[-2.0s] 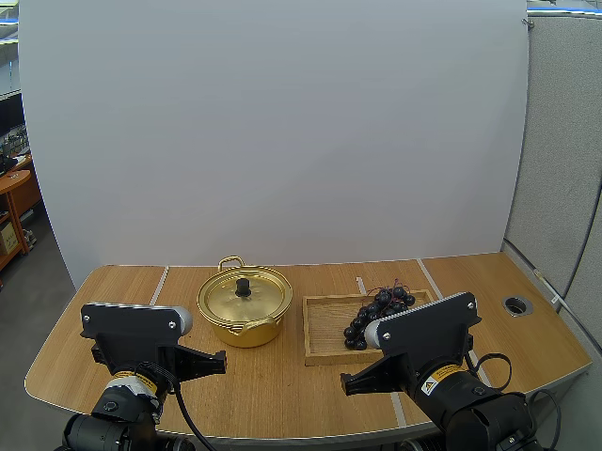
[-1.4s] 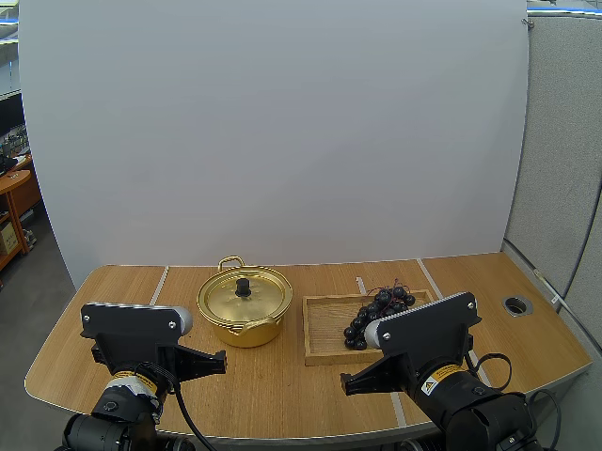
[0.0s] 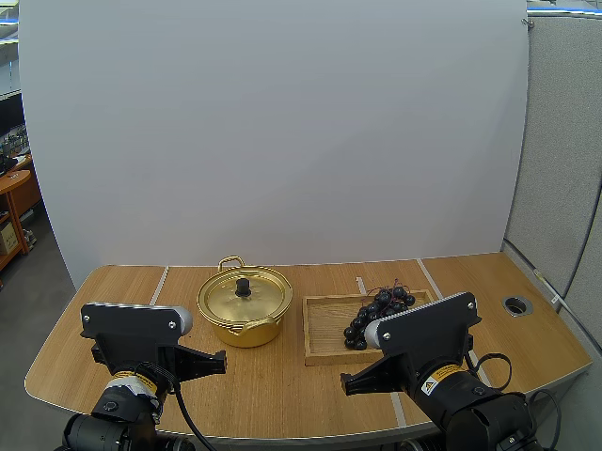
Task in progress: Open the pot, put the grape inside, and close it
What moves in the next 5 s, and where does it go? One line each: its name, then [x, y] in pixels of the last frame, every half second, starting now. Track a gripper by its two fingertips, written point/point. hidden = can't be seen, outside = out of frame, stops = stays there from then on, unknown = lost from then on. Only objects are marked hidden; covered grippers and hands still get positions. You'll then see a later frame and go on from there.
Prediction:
left gripper: [158, 329]/[164, 329] [139, 293]/[145, 293] [116, 233]/[128, 232] [106, 203]/[127, 200] [129, 210]/[153, 208] [166, 222]/[191, 222] [203, 234]/[229, 236] [222, 250]/[247, 253] [229, 268]/[252, 272] [235, 287]/[257, 290] [239, 287]/[254, 295]
right gripper: [394, 334]/[400, 332] [396, 309]/[402, 308] [399, 254]/[406, 252] [397, 227]/[410, 225] [390, 230]/[408, 228] [381, 231]/[401, 229] [372, 231]/[394, 230] stops

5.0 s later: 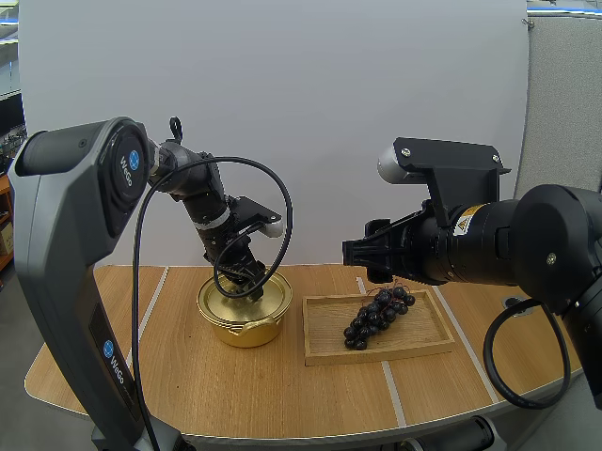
gold pot lid with black knob: [245, 295] [243, 296] [229, 170] [199, 29] hidden hidden hidden hidden hidden hidden hidden
left gripper: [239, 287]/[254, 295] [237, 286]/[246, 290] [221, 161]/[232, 165] outside outside outside outside outside outside outside outside
right gripper: [369, 231]/[391, 230] [369, 231]/[391, 230] [369, 231]/[391, 230] [369, 231]/[391, 230] [360, 224]/[397, 226] [355, 254]/[401, 263] [350, 281]/[400, 295] [351, 279]/[400, 298] [358, 290]/[402, 310] [359, 300]/[397, 319] [357, 304]/[387, 320]

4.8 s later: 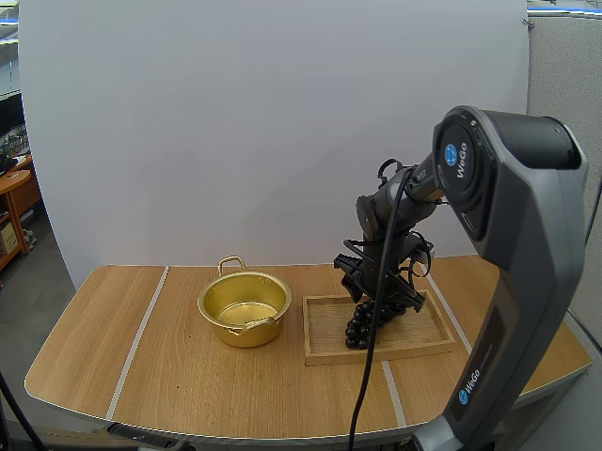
bunch of dark grapes: [375, 317] [371, 316] [372, 287] [347, 253] [283, 251] [246, 267] [246, 287] [257, 289] [248, 301] stops
right gripper: [357, 303]/[390, 320] [359, 307]/[382, 320] [360, 277]/[381, 288] [333, 243]/[355, 247] [268, 248]/[290, 240] [232, 267]/[254, 256] [232, 288]/[255, 277] [243, 291]/[265, 280] [236, 305]/[259, 294] [235, 307]/[263, 296] [234, 308]/[268, 298]

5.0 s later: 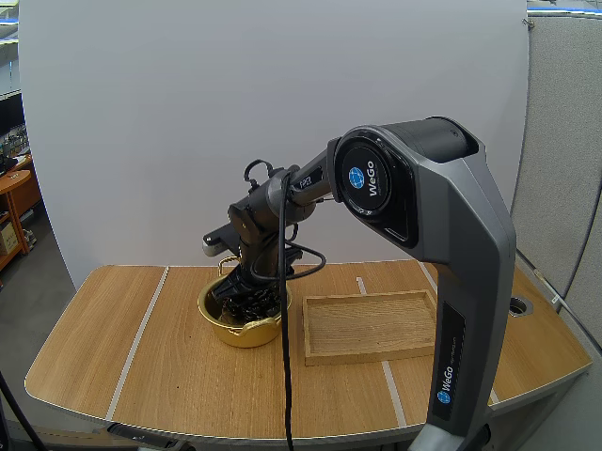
right gripper: [234, 308]/[268, 298] [238, 295]/[262, 288] [242, 282]/[257, 278] [246, 270]/[251, 268] [243, 285]/[248, 283] [239, 299]/[245, 298] [241, 290]/[246, 288] [244, 275]/[249, 274] [261, 247]/[267, 245] [314, 195]/[320, 193] [383, 168]/[389, 166]

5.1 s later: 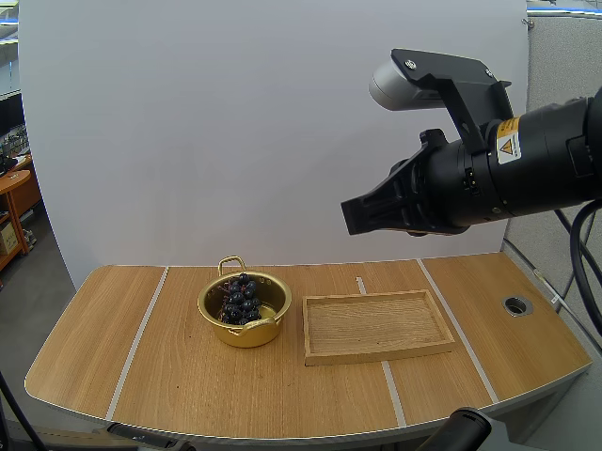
gold pot lid with black knob: hidden hidden [167, 0] [195, 58] [216, 134] [238, 210] [242, 244] [246, 272] [246, 281] [246, 290] [246, 295]
left gripper: outside outside outside [186, 50]/[200, 51] [207, 126]/[220, 127] [229, 203]/[240, 204] [235, 235]/[246, 237] [240, 262]/[250, 265] [240, 270]/[251, 274] [241, 279]/[252, 282] [239, 267]/[253, 272]
right gripper: [390, 173]/[397, 171] [380, 235]/[387, 233] [381, 244]/[388, 242] [376, 244]/[383, 242] [379, 273]/[385, 271] [381, 302]/[388, 300] [378, 305]/[384, 303] stops

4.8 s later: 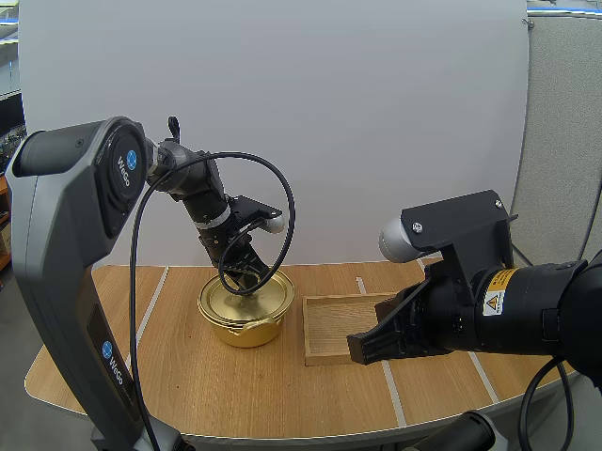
left gripper: [241, 284]/[252, 288] [237, 242]/[255, 249] [232, 201]/[258, 210] [192, 99]/[227, 98] outside outside [90, 207]/[136, 196] [112, 230]/[151, 220] [134, 272]/[166, 265] [146, 301]/[174, 298] [153, 315]/[180, 314]
right gripper: [375, 308]/[382, 306] [375, 308]/[382, 306] [375, 308]/[382, 306] [376, 300]/[383, 298] [377, 300]/[384, 298] [395, 261]/[402, 260] [412, 223]/[420, 222] [412, 241]/[419, 239] [405, 286]/[412, 285] [404, 319]/[411, 318] [405, 335]/[411, 334]

